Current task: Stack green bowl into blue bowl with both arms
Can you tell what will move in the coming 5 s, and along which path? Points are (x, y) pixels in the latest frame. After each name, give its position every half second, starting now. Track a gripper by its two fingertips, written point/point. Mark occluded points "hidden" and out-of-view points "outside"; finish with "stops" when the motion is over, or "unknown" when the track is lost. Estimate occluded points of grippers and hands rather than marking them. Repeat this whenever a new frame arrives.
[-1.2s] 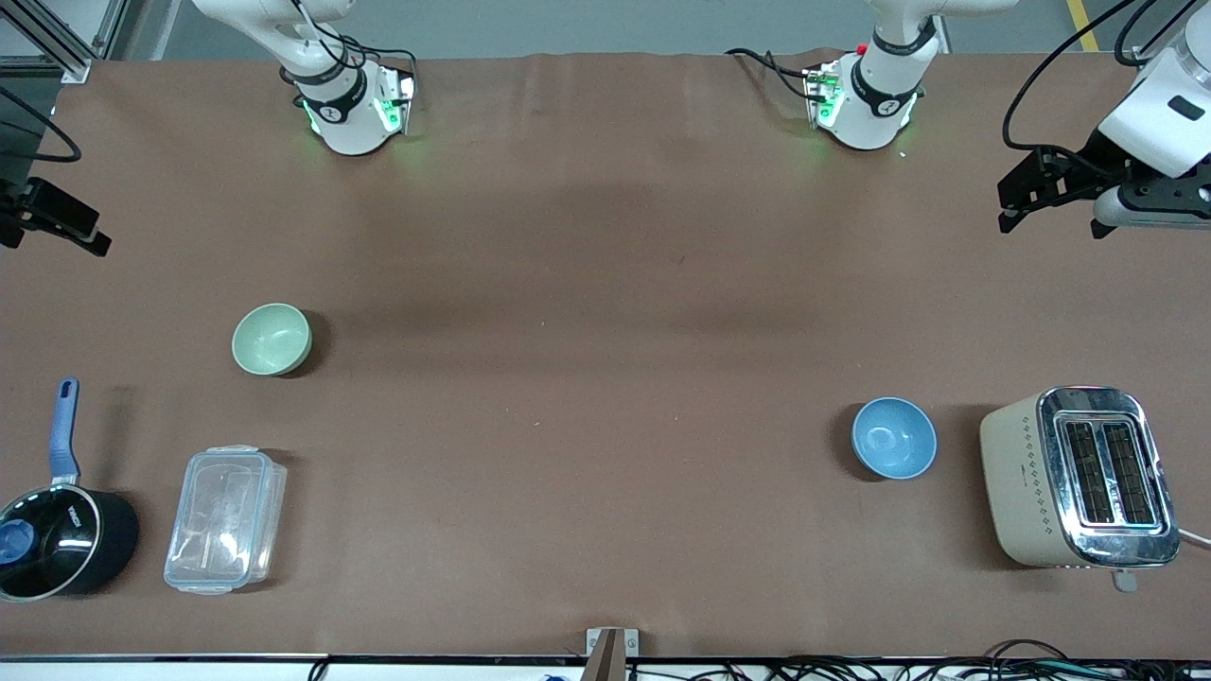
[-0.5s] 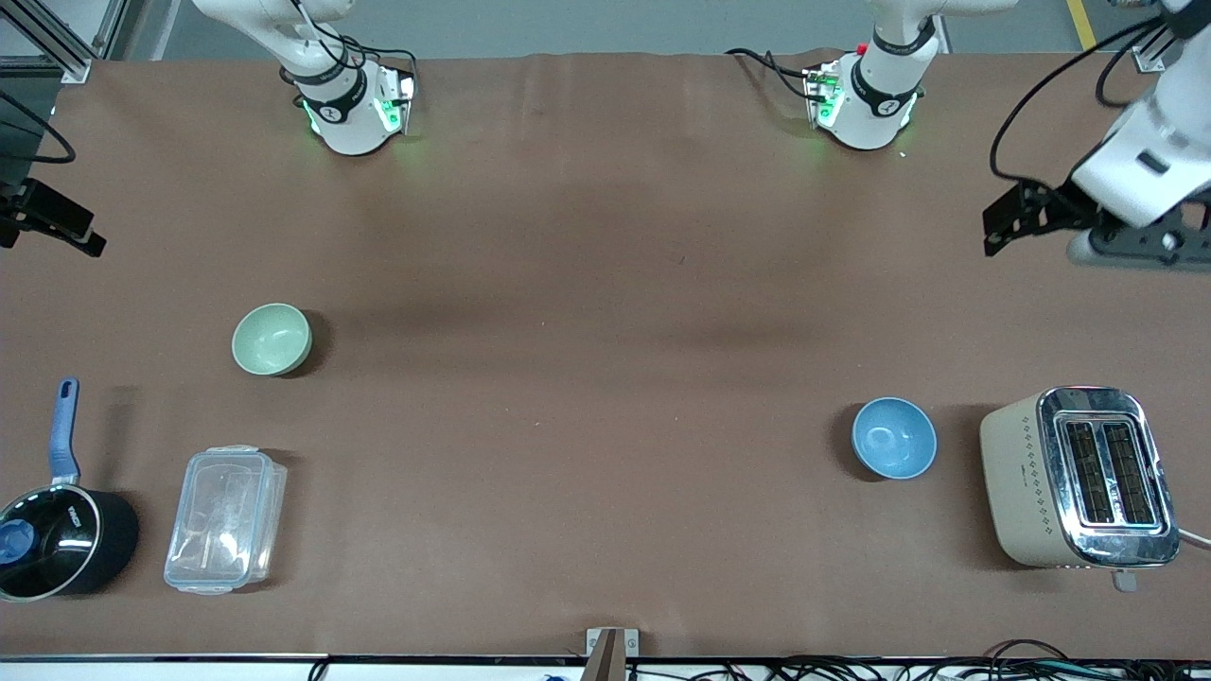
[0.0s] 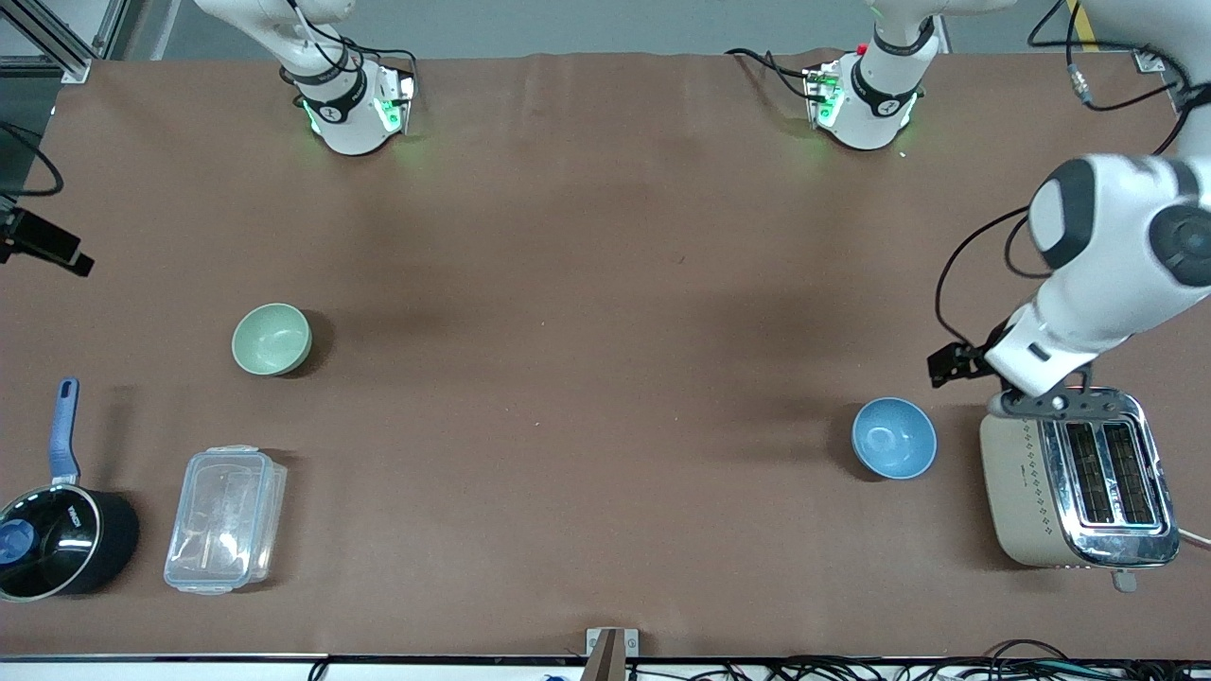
green bowl: (272, 339) (272, 339) (272, 339) (272, 339) (272, 339) (274, 339) (276, 342) (271, 349) (363, 361) (468, 357) (512, 354)
blue bowl: (893, 437) (893, 437) (891, 434) (890, 432) (785, 414) (666, 387) (580, 347) stops
robot's left gripper: (937, 382)/(1001, 386) (920, 421)/(976, 424) (914, 432)/(947, 433) (923, 436)/(928, 436) (843, 437)/(846, 437) (695, 382)/(698, 382) (607, 343)/(609, 343) (596, 357)/(620, 355) (714, 396)/(778, 387) (898, 341)/(979, 339) (959, 283)/(1043, 291)
robot's right gripper: (12, 256)/(87, 268) (80, 306)/(140, 317) (159, 326)/(210, 333) (191, 339)/(236, 342) (214, 341)/(253, 344) (237, 338)/(267, 342) (256, 341)/(258, 342) (243, 346)/(245, 346) (336, 354)/(338, 354) (439, 350)/(442, 351) (510, 345)/(512, 346)

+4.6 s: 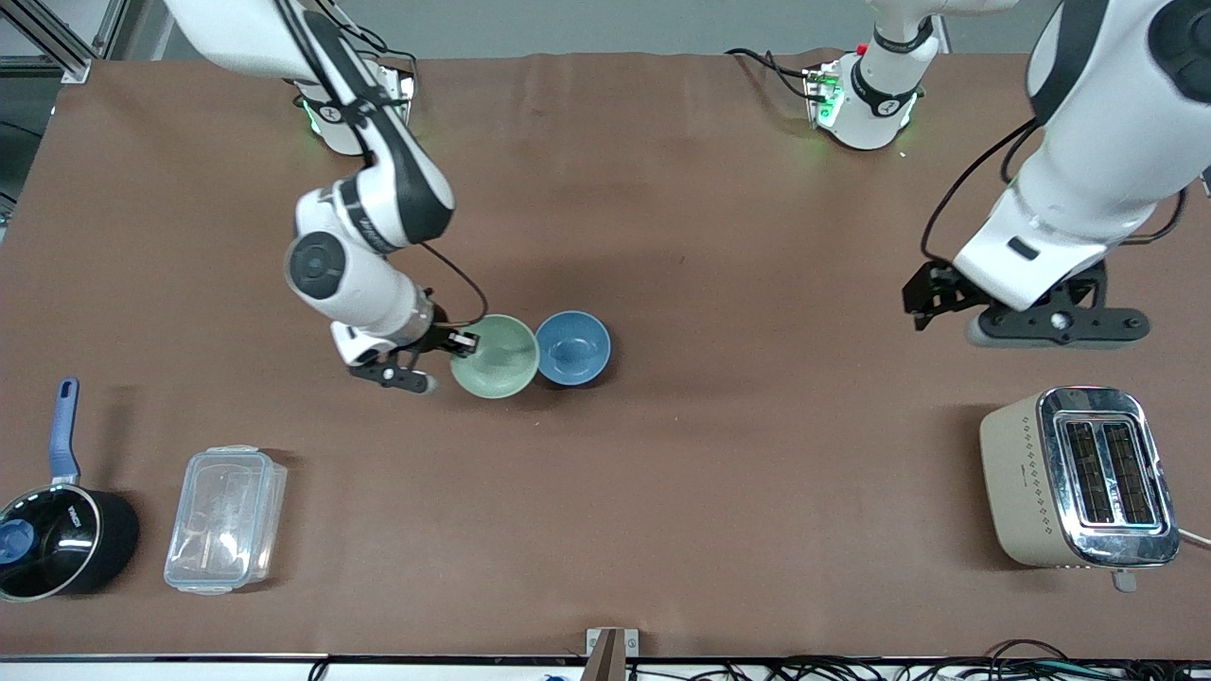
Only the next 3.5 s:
green bowl: (494, 356) (518, 353) (543, 350) (564, 348) stops
robot's left gripper: (922, 323)/(1007, 325) (974, 266)/(1057, 274) (985, 232)/(1068, 239) (988, 234)/(1071, 240) (986, 248)/(1067, 250) (982, 254)/(1062, 255) (978, 263)/(1057, 265) (981, 264)/(1060, 265)
robot's right gripper: (463, 351)/(466, 351) (516, 342)/(519, 342) (528, 340)/(530, 340) (531, 340)/(533, 340) (533, 336)/(536, 337) (512, 329)/(540, 339) (351, 317)/(402, 342) (149, 294)/(214, 319)

